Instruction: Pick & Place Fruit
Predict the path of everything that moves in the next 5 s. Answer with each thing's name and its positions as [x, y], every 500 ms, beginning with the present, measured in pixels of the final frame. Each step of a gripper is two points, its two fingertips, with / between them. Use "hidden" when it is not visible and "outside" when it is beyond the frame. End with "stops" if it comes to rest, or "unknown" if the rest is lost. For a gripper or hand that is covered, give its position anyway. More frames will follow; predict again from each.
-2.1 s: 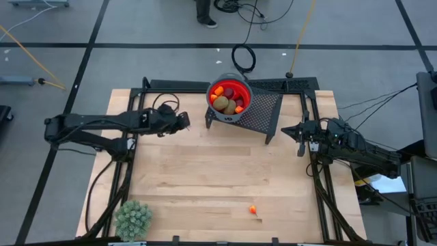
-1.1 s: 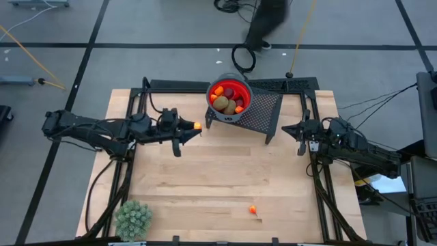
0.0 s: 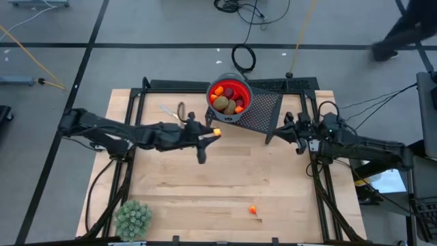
small orange pepper: [216, 132] [224, 138] [226, 143] [226, 146] [224, 150] [225, 158] [226, 160] [228, 160] [231, 159] hidden hidden
robot's left gripper: [219, 130]/[221, 136] [229, 137]/[230, 142] [231, 144]/[232, 149] [225, 147]/[227, 152] [224, 149]/[225, 154] [224, 154]/[225, 160] [225, 159]/[226, 164] [227, 158]/[228, 163] [230, 158]/[231, 163] [231, 155]/[233, 160] [232, 153]/[233, 158]
robot's right gripper: [272, 131]/[272, 131] [266, 133]/[265, 132] [262, 141]/[258, 138] [250, 148]/[247, 146] [237, 152]/[236, 150] [228, 154]/[228, 153] stops

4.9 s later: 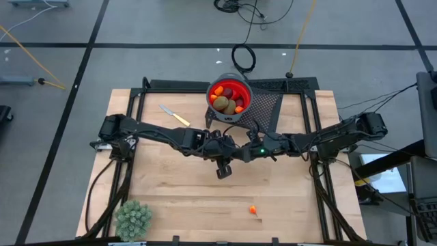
small orange pepper: hidden hidden hidden hidden [232, 158] [236, 156] [244, 140] [251, 122] [253, 109] [252, 103] [247, 99]
robot's left gripper: [232, 153]/[233, 158] [232, 153]/[233, 158] [231, 153]/[233, 158] [231, 152]/[233, 160] [214, 147]/[218, 158] [210, 139]/[215, 150] [214, 145]/[219, 155] [208, 141]/[213, 150] [200, 138]/[205, 145] [192, 133]/[196, 140] [190, 131]/[193, 138]
robot's right gripper: [228, 155]/[230, 154] [229, 155]/[230, 155] [229, 155]/[230, 154] [229, 156]/[230, 155] [230, 156]/[231, 155] [234, 154]/[235, 153] [243, 139]/[244, 138] [251, 120]/[252, 118] [253, 108]/[253, 104] [252, 104]/[253, 99] [246, 100]/[247, 96]

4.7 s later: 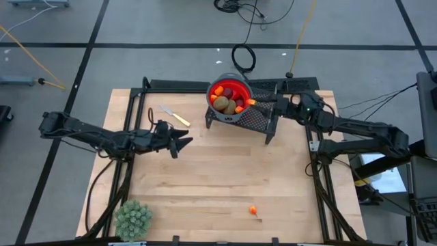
small orange pepper: [251, 102] [244, 97] stops
robot's left gripper: [190, 132]/[193, 139] [189, 131]/[193, 139] [189, 131]/[193, 138] [189, 128]/[193, 136] [190, 127]/[193, 134] [190, 127]/[193, 134] [190, 127]/[193, 134] [191, 129]/[193, 136] [182, 129]/[185, 138] [174, 130]/[176, 141] [172, 137]/[172, 149]
robot's right gripper: [250, 103]/[251, 99] [244, 96]/[245, 93] [237, 95]/[238, 93] [238, 97]/[239, 95] [237, 95]/[239, 93] [237, 96]/[239, 93] [238, 99]/[239, 96] [249, 124]/[249, 123] [251, 154]/[251, 154] [246, 174]/[246, 174] [245, 191]/[245, 191]

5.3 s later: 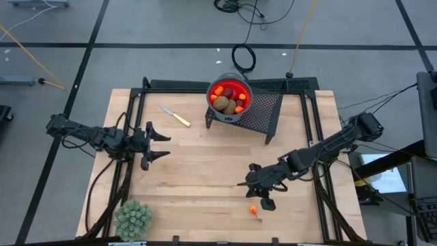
robot's right gripper: [246, 197]/[246, 197] [248, 195]/[248, 195] [251, 194]/[251, 194] [255, 203]/[255, 203] [255, 212]/[255, 212] [257, 219]/[257, 219] [258, 222]/[258, 220] [256, 225]/[258, 214] [255, 226]/[257, 214] [254, 219]/[257, 208] [251, 214]/[254, 203]

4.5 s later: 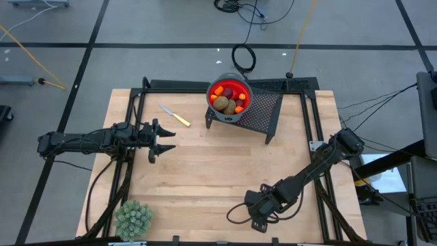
small orange pepper: hidden hidden hidden hidden hidden hidden hidden [228, 162] [227, 153] [226, 144] [225, 135]
robot's right gripper: [254, 219]/[257, 208] [251, 214]/[254, 203] [251, 214]/[255, 204] [252, 214]/[254, 205] [253, 213]/[254, 207] [250, 214]/[252, 209] [233, 197]/[234, 191] [228, 166]/[227, 159] [227, 153]/[225, 147] [226, 150]/[225, 143] [224, 138]/[224, 131]

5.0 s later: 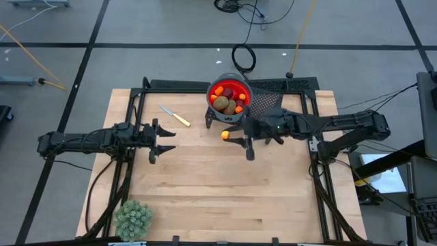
small orange pepper: [225, 135] [232, 134] [240, 134] [236, 118] [232, 107] [235, 104] [238, 101] [239, 101] stops
robot's right gripper: [224, 138]/[224, 131] [232, 140]/[229, 135] [247, 135]/[240, 131] [235, 125]/[231, 121] [234, 101]/[235, 95] [236, 103]/[237, 97] [236, 103]/[237, 97] [236, 104]/[237, 97] [243, 104]/[243, 102] [260, 117]/[260, 117] [267, 133]/[267, 133]

